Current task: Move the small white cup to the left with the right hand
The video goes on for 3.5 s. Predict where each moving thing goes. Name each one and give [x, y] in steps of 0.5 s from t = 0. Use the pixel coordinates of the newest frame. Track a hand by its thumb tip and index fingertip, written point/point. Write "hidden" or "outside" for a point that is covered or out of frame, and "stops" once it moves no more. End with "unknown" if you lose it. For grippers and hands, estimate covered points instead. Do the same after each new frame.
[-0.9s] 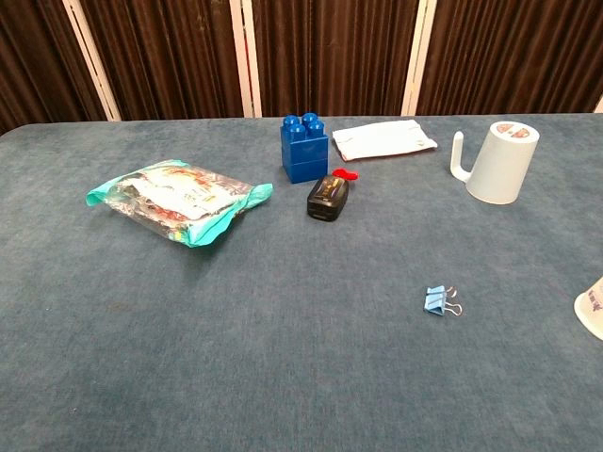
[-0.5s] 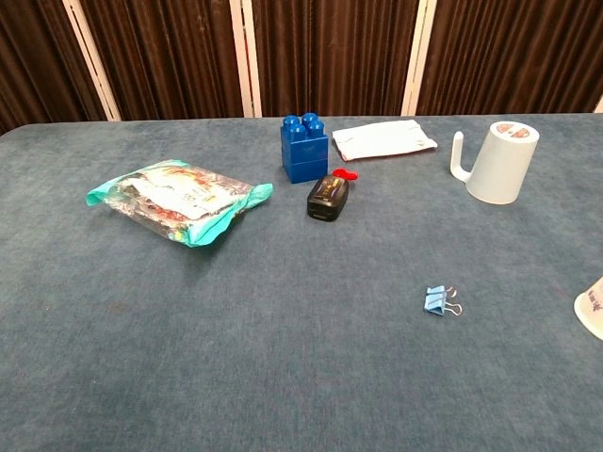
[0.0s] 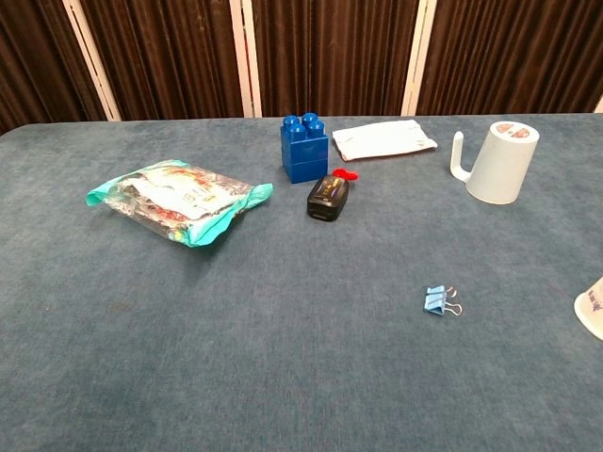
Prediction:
small white floral paper cup: [601, 299] [601, 299] [601, 299] [601, 308] [568, 269] [506, 246] [478, 262] [458, 276]
right robot hand: outside outside outside outside [601, 265]/[577, 213] [540, 250]/[519, 202] [508, 266]/[489, 218] [501, 287]/[474, 218]

